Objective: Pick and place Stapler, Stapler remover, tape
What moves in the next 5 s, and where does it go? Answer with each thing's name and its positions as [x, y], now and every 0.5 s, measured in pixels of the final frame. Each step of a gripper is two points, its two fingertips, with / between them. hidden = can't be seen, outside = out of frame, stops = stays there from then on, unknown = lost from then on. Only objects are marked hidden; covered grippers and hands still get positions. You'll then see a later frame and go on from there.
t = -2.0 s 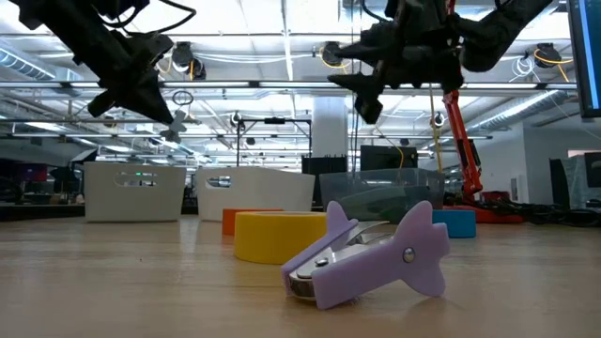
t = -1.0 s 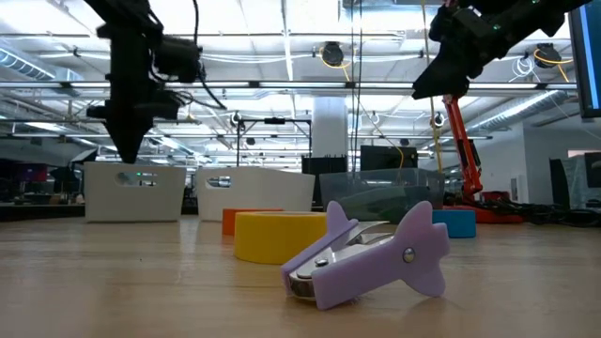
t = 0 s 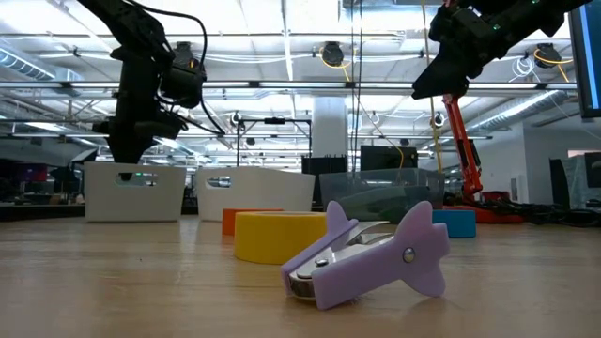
robot's left gripper: [121, 178]/[122, 179] [119, 178]/[124, 179] [157, 126]/[165, 123] [155, 64]/[161, 54] [161, 53]/[163, 39] [144, 50]/[141, 34] [120, 59]/[113, 43] [104, 73]/[96, 58] stops
robot's right gripper: [414, 85]/[414, 94] [414, 85]/[414, 94] [398, 60]/[400, 73] outside outside outside outside/[390, 10] [450, 15]/[397, 71] [410, 85]/[360, 127] [407, 101]/[367, 132] [405, 139]/[360, 165]

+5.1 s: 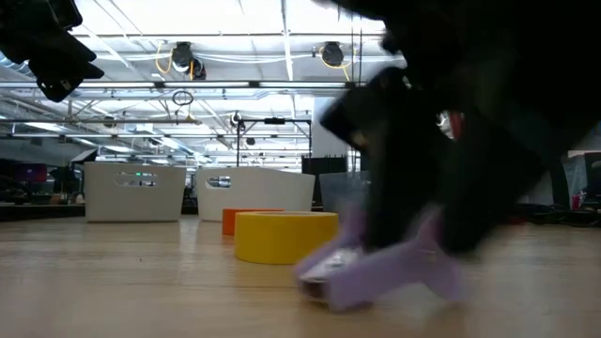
purple staple remover: [379, 260] [387, 262] [395, 265] [375, 256] [355, 221] [336, 168] [268, 110] [202, 39] [193, 7] [205, 5] [208, 7]
robot's left gripper: [103, 75]/[95, 60] [103, 75]/[95, 60] [103, 75]/[95, 60] [103, 74]/[96, 59] [103, 74]/[96, 59] [115, 37]/[107, 18] [129, 49]/[124, 30] [139, 75]/[135, 57] [153, 60]/[151, 42] [188, 49]/[192, 35] [188, 50]/[194, 38]
robot's right gripper: [407, 179]/[363, 195] [402, 187]/[375, 196] [405, 200]/[394, 203] [372, 207]/[372, 207] [396, 194]/[396, 194] [362, 89]/[362, 90] [267, 66]/[267, 66] [213, 14]/[213, 14] outside outside outside

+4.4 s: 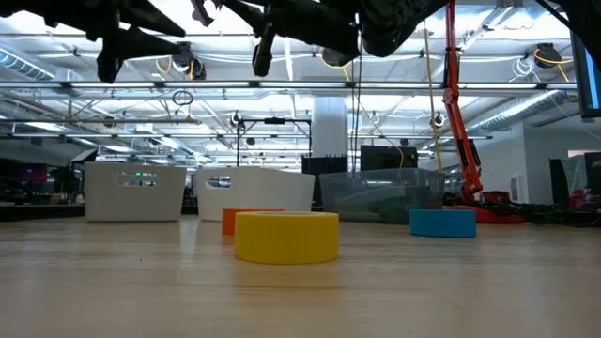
purple staple remover: [204, 5] [207, 6] [211, 8] [212, 11] [212, 12] [212, 12] [213, 12] [213, 11] [203, 20] [188, 39] [187, 67]
robot's left gripper: [183, 49]/[186, 33] [189, 51]/[195, 39] [188, 38]/[195, 28] [194, 31]/[201, 21] [205, 35]/[212, 26] [205, 33]/[212, 24] [210, 25]/[210, 25] [210, 22]/[210, 22] [205, 28]/[205, 28] [182, 44]/[182, 44] [183, 69]/[183, 69]
robot's right gripper: outside outside [230, 1]/[230, 1] [232, 1]/[232, 1] [232, 2]/[232, 2] [231, 3]/[231, 3] [232, 2]/[232, 2] [231, 0]/[231, 1] outside/[238, 14] [285, 27]/[284, 45] [373, 22]/[368, 39]

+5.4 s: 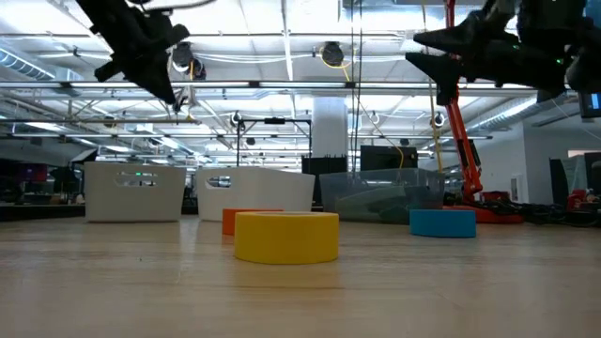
purple staple remover: [184, 99] [166, 138] [146, 156] [143, 162] [140, 168] [137, 175] hidden hidden hidden hidden hidden
robot's left gripper: [175, 102]/[175, 102] [157, 137]/[157, 136] [141, 150]/[141, 150] [134, 169]/[134, 169] [128, 170]/[128, 170] [129, 170]/[129, 170] [125, 185]/[125, 185] [131, 191]/[132, 191] [129, 191]/[135, 191] [145, 149]/[157, 148] [214, 74]/[221, 64]
robot's right gripper: [412, 37]/[405, 54] [421, 69]/[417, 84] [439, 55]/[432, 70] [448, 51]/[441, 66] [442, 79]/[439, 93] [441, 123]/[441, 134] stops

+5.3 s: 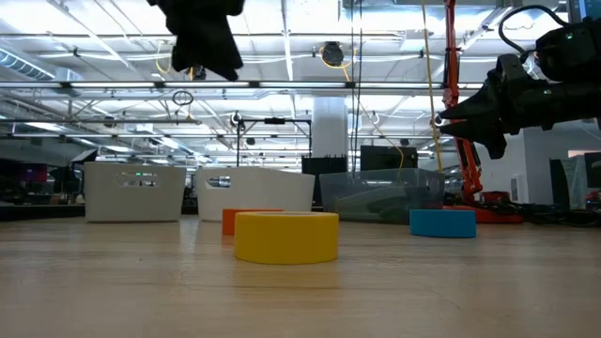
orange tape roll: [253, 222] [253, 222] [253, 222] [253, 222] [253, 222] [257, 205] [263, 185] [269, 165] [288, 79] [288, 103] [282, 155]
robot's left gripper: [236, 80]/[240, 69] [275, 139]/[282, 131] [251, 185]/[265, 178] [219, 199]/[236, 194] [231, 203]/[249, 197] [224, 221]/[242, 216] [228, 220]/[235, 218] [248, 176]/[252, 174] [279, 63]/[282, 61] [268, 112]/[271, 111] [268, 163]/[271, 162]

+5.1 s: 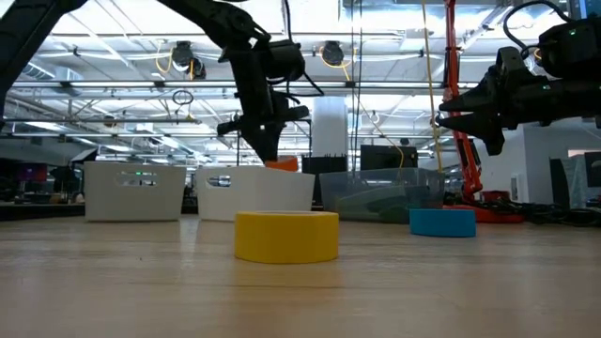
robot's left gripper: [270, 165]/[272, 164] [274, 182]/[277, 182] [278, 189]/[281, 189] [276, 189]/[285, 188] [274, 151]/[286, 147] [279, 63]/[290, 51] [275, 13]/outside [241, 69]/[244, 42] [250, 151]/[259, 137] [267, 163]/[276, 153] [261, 211]/[271, 206]

